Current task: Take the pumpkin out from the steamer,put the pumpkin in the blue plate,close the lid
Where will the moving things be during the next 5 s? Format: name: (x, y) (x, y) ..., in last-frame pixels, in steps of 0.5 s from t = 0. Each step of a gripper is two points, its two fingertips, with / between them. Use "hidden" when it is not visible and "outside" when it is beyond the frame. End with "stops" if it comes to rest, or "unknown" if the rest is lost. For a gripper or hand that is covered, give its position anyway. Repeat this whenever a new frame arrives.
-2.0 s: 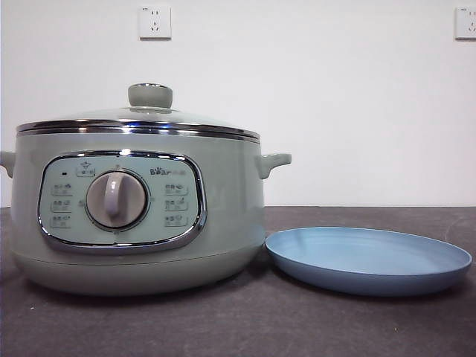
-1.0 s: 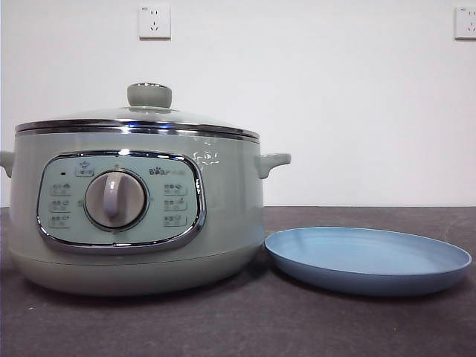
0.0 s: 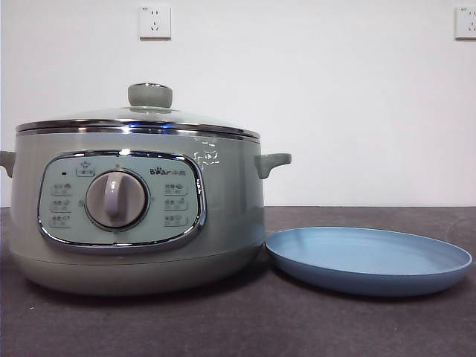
glass steamer lid with knob: (139, 117) (139, 117) (139, 117) (139, 117) (139, 117) (139, 117) (138, 114) (118, 47) (91, 0) hidden hidden
left gripper: outside outside (58, 14)/(62, 8) (107, 73)/(143, 56) (127, 104)/(180, 89) (130, 107)/(173, 105) (134, 103)/(172, 102) (109, 30)/(147, 25) outside outside outside
right gripper: outside outside outside outside outside outside outside (411, 4)/(415, 7) (279, 40)/(298, 52) (138, 84)/(203, 111) (119, 172)/(179, 169)

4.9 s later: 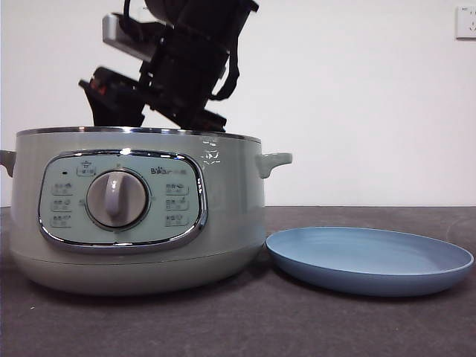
glass steamer lid with knob: hidden hidden hidden hidden hidden hidden (88, 13) (117, 75) (139, 114) stops
small orange pumpkin: hidden (165, 154) (304, 158) (398, 172) (357, 222) (378, 239) (383, 240) stops
left gripper: outside outside outside outside outside outside outside outside (136, 104)/(173, 103) (134, 98)/(184, 91) outside
right gripper: (116, 177)/(176, 176) (128, 162)/(189, 153) (260, 169)/(331, 156) (351, 185)/(428, 169) (317, 230)/(384, 218) (332, 245)/(404, 234) (343, 123)/(414, 130) (357, 58)/(428, 74) (364, 30)/(435, 51) (366, 32)/(437, 52) (385, 19)/(415, 28)

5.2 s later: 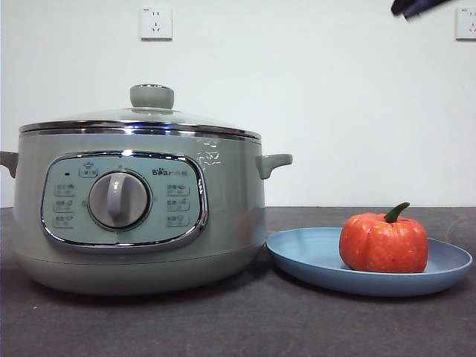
left gripper: outside (0, 11)/(1, 8) (1, 24)/(4, 17) outside outside outside outside outside outside outside outside
right gripper: (393, 13)/(406, 17) (439, 34)/(442, 39) (459, 43)/(462, 50) (460, 43)/(463, 51) (459, 43)/(462, 50) (460, 43)/(463, 50) (460, 43)/(463, 50) (462, 43)/(465, 50) (466, 44)/(469, 51) outside outside

